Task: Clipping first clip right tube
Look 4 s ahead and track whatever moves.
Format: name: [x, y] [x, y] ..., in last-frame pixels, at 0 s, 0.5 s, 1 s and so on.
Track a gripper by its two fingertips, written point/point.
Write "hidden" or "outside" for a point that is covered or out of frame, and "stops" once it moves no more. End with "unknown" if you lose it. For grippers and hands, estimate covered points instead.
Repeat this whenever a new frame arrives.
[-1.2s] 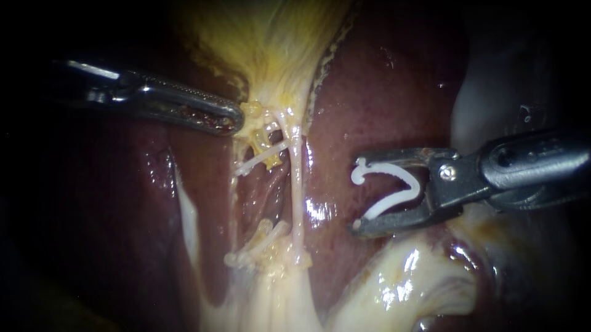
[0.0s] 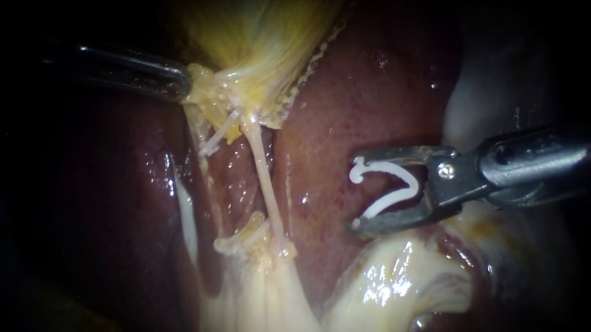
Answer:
white surgical clip: [385, 188] [356, 196] [323, 213] [291, 217] [273, 228] [274, 251] [269, 253] [263, 254] [263, 254]
thin pink tissue tube: [265, 182] [266, 184] [267, 185] [266, 185] [264, 185] [261, 189] stops
left gripper: [191, 78]/[187, 93] [193, 81]/[189, 96] [195, 85]/[191, 99] [196, 87]/[192, 101] [197, 88]/[193, 102] [197, 90]/[193, 104] [197, 92]/[194, 106] stops
right gripper: [354, 159]/[351, 228] [327, 169]/[322, 233] [298, 193]/[290, 247] [264, 207]/[260, 249] [247, 213]/[245, 265] [245, 236]/[248, 288] [238, 244]/[239, 283] [227, 255]/[228, 275] [227, 256]/[229, 275]

